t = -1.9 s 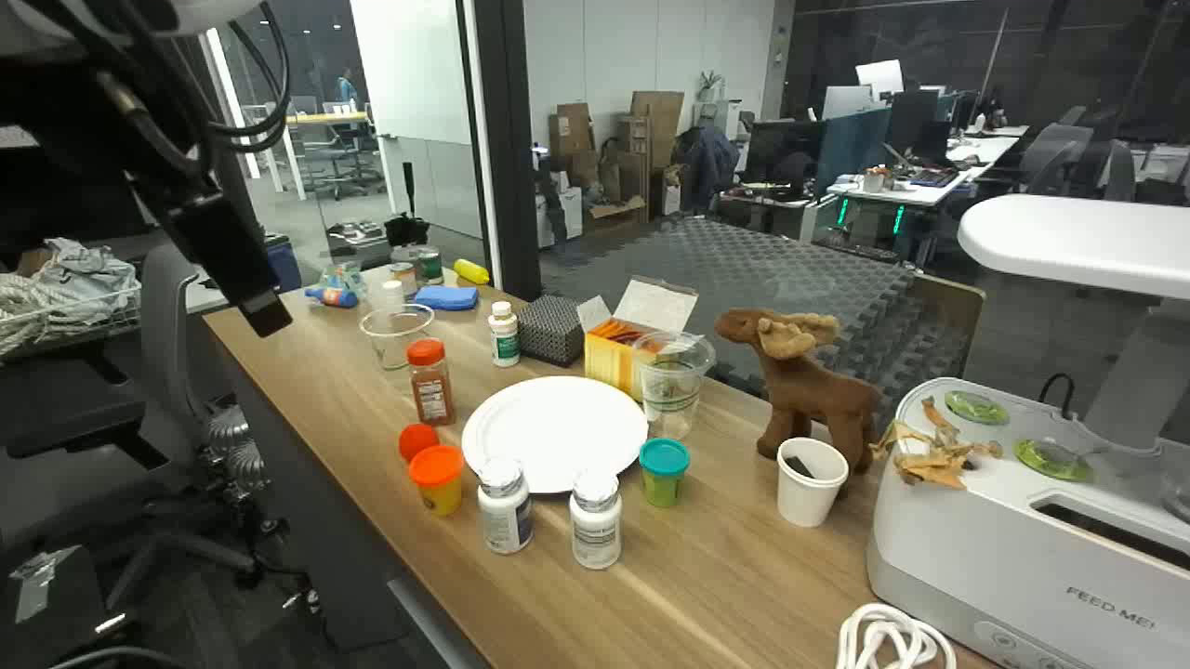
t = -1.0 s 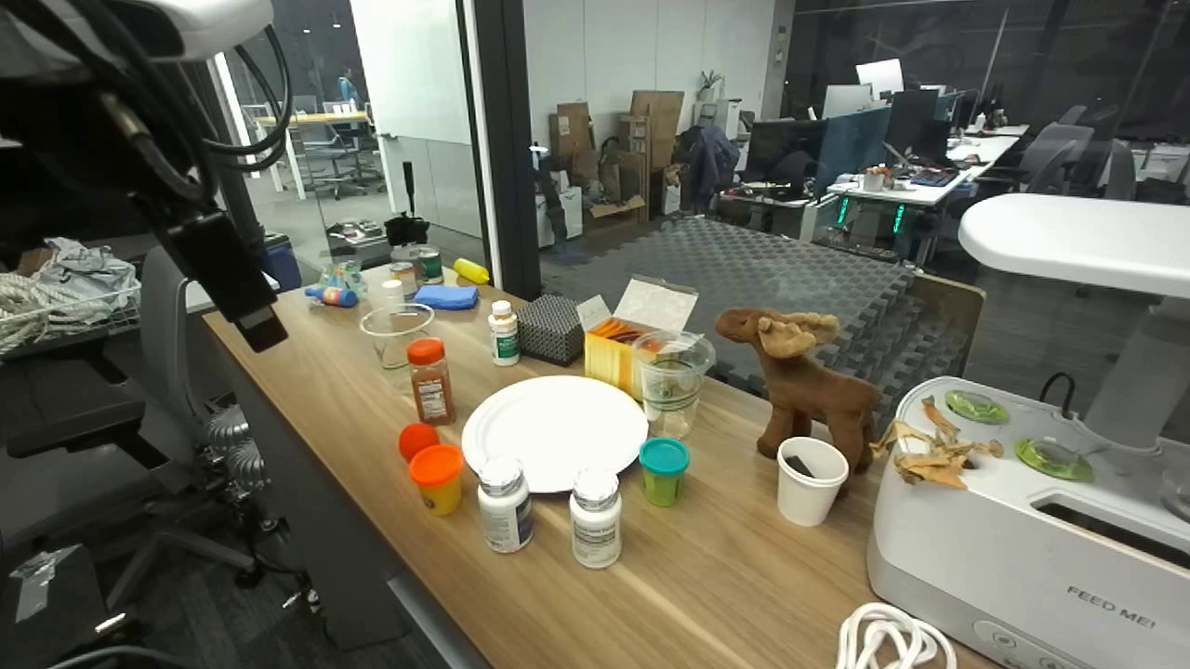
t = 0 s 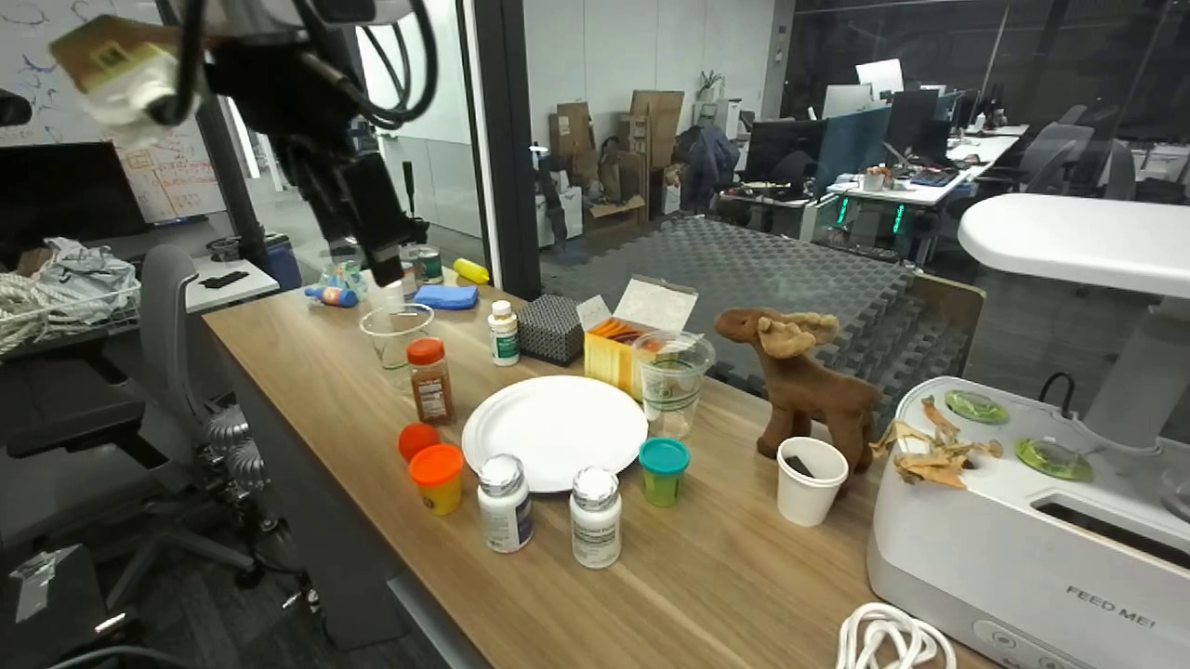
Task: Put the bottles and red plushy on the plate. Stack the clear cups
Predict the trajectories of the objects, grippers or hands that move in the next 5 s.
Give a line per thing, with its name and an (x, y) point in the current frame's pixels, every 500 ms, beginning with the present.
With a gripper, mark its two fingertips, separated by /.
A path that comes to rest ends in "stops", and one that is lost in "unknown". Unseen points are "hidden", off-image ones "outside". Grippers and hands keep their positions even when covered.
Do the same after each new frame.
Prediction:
small white bottle with green label: (504, 334) (504, 334) (504, 334) (504, 334) (504, 334) (504, 334) (508, 328) (519, 311) (537, 308) (552, 350) (565, 382)
gripper: (389, 279)/(339, 240) (486, 269)/(444, 241) (506, 266)/(468, 248) (490, 280)/(452, 269) (505, 309)/(468, 297) (524, 314)/(493, 303) (517, 314)/(505, 310) (523, 300)/(511, 296) (549, 275)/(537, 273) (563, 327)/(551, 324) (582, 361)/(571, 356)

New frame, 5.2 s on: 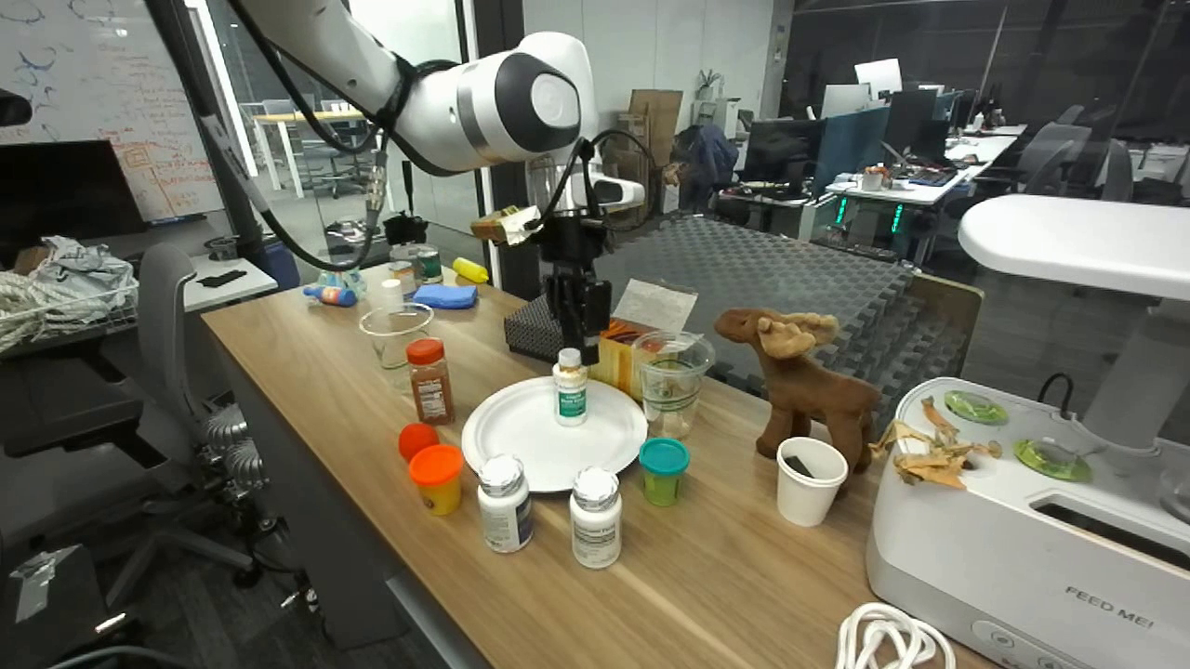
clear plastic cup: (400, 347) (400, 347) (400, 347) (400, 347) (400, 347) (400, 347) (400, 347) (400, 347) (400, 342) (402, 330) (441, 343)
gripper: (591, 364)/(574, 356) (604, 335)/(576, 320) (572, 304)/(548, 287) (500, 330)/(480, 298) (434, 337)/(417, 302) (414, 349)/(398, 315) (412, 365)/(396, 330) (426, 362)/(410, 328) (431, 369)/(418, 334) (431, 373)/(424, 351) (434, 369)/(428, 350)

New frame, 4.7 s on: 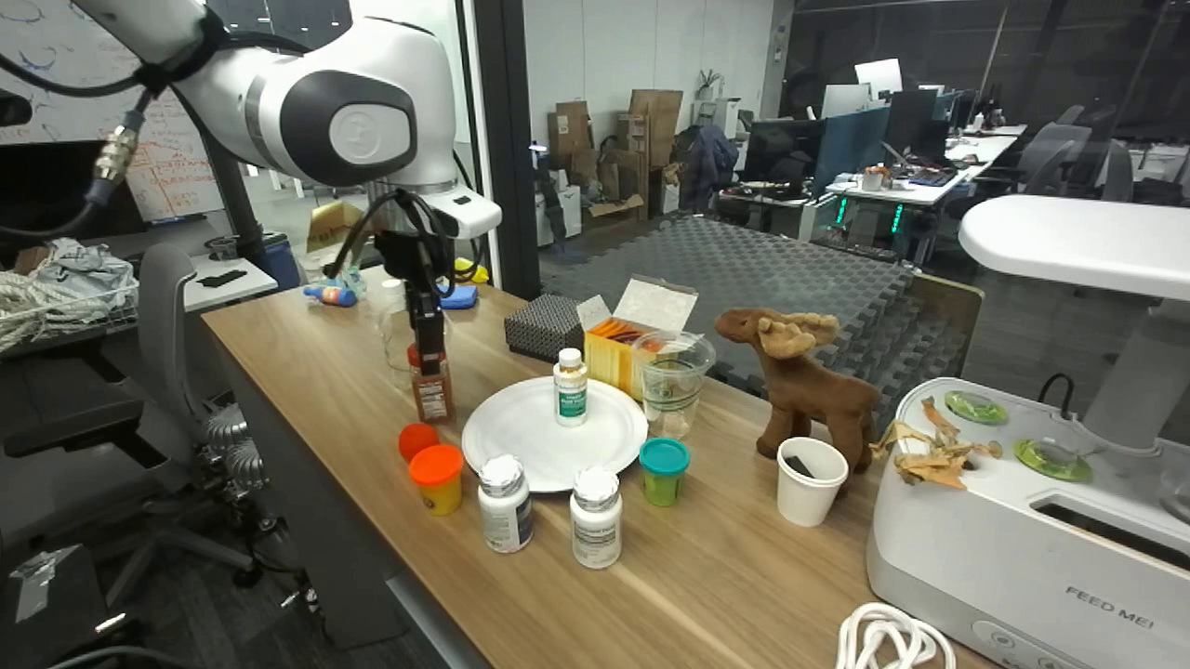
spice bottle with red cap: (429, 383) (439, 370) (463, 344) (505, 373) (545, 398) (573, 404) (593, 407) stops
clear plastic cup: (413, 336) (463, 347) stops
gripper: (431, 372)/(426, 353) (439, 357)/(432, 339) (463, 327)/(452, 313) (496, 347)/(483, 334) (553, 378)/(536, 364) (589, 383)/(571, 368) (598, 390)/(575, 370) (624, 362)/(588, 335) (601, 225)/(553, 215) (537, 220)/(483, 205) (511, 282)/(452, 258)

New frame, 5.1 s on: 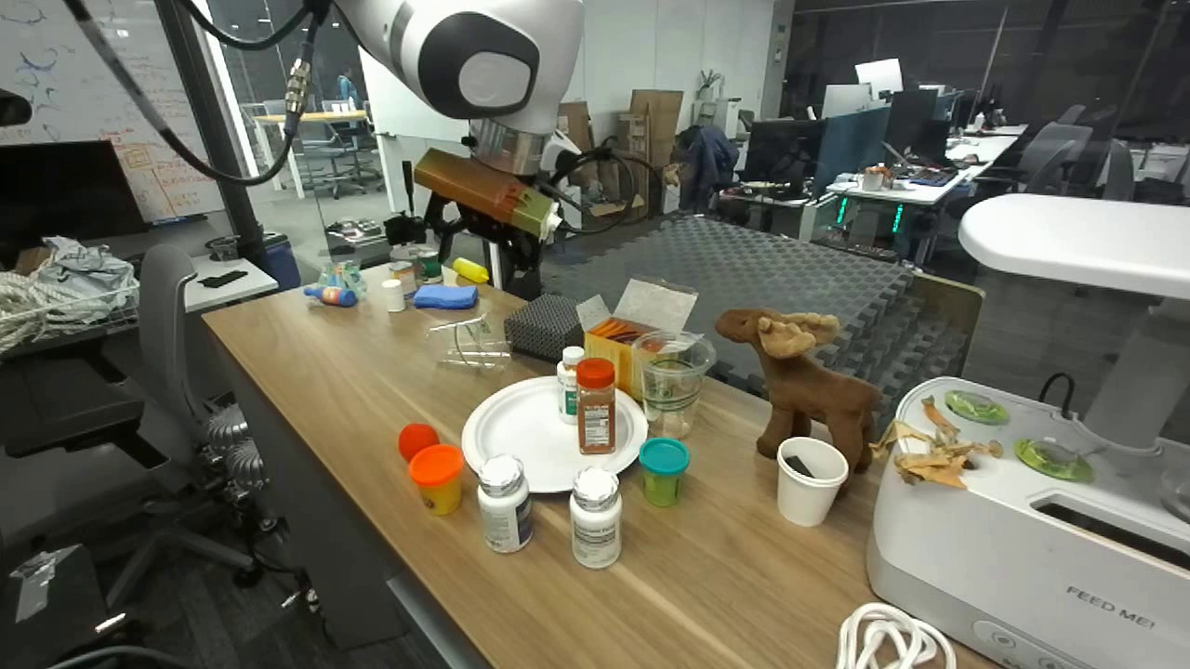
clear plastic cup: (470, 342) (470, 342) (470, 342) (470, 342) (470, 342) (470, 342) (474, 340) (499, 324) (542, 256) (619, 212) (688, 236)
gripper: (506, 288)/(446, 263) (470, 313)/(410, 281) (485, 317)/(427, 289) (503, 317)/(446, 291) (505, 337)/(451, 311) (491, 334)/(461, 319) (478, 329)/(472, 326) (487, 305)/(482, 304) (505, 229)/(500, 230) (593, 183)/(588, 185) (654, 217)/(650, 220)

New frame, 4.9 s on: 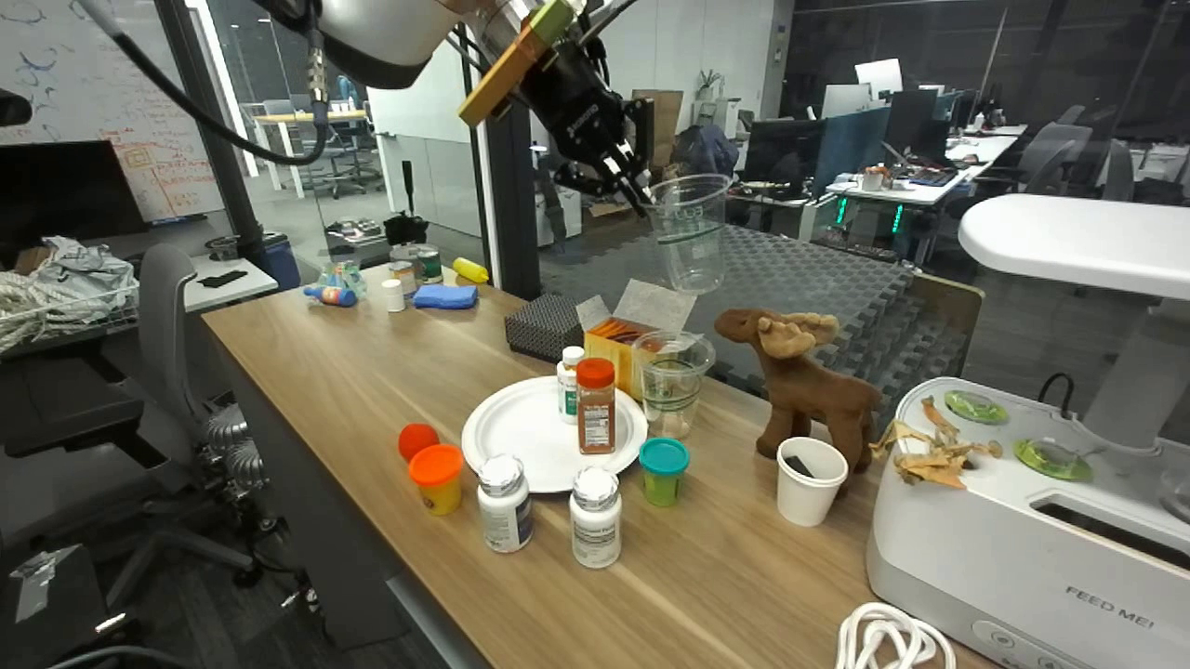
clear plastic cup: (690, 232) (672, 264) (656, 299) (644, 320) (669, 358) (679, 375) stops
gripper: (655, 209)/(651, 212) (639, 238)/(635, 241) (621, 269)/(617, 272) (607, 287)/(604, 288) (615, 298)/(609, 301) (632, 304)/(614, 314) (661, 255)/(609, 278) (672, 236)/(602, 236) (640, 286)/(571, 261) (596, 284)/(527, 250) (636, 309)/(565, 278)

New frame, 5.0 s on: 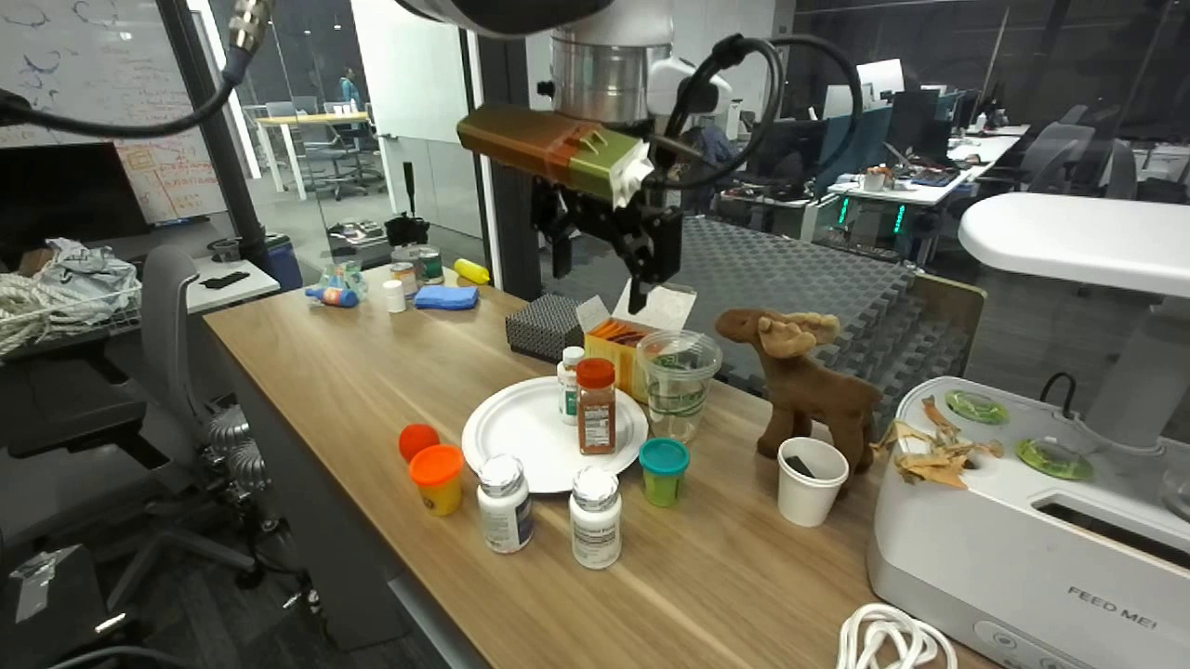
green tub with teal lid: (664, 472) (664, 472) (665, 472) (671, 474) (677, 475) (681, 466) (662, 421) (606, 363) (529, 349) (492, 352) (504, 374)
gripper: (636, 309)/(565, 278) (670, 407)/(595, 371) (673, 450)/(600, 413) (688, 479)/(620, 442) (705, 490)/(653, 459) (716, 483)/(681, 462) (703, 440)/(664, 423) (629, 356)/(591, 349) (536, 350)/(502, 345) (510, 359)/(478, 352) (522, 384)/(492, 375)

